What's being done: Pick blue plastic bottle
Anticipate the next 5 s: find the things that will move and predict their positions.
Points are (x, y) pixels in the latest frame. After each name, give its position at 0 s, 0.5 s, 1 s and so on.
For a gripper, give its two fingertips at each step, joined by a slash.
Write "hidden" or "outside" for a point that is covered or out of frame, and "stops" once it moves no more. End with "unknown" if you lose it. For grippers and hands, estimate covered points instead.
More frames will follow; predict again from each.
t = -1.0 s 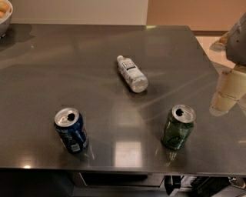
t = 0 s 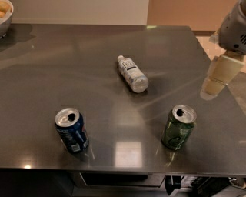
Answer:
clear plastic bottle with blue label: (133, 75) (133, 75) (133, 75) (133, 75) (133, 75) (133, 75) (133, 75) (133, 75) (133, 75) (136, 72) (134, 68)
robot gripper: (206, 97)/(212, 40) (184, 85)/(205, 44) (163, 80)/(196, 50) (147, 76)/(187, 52) (136, 72)/(179, 53) (131, 70)/(174, 54) (125, 71)/(169, 57) (119, 73)/(163, 61) (120, 77)/(156, 67) (129, 76)/(147, 69) (127, 72)/(146, 65)

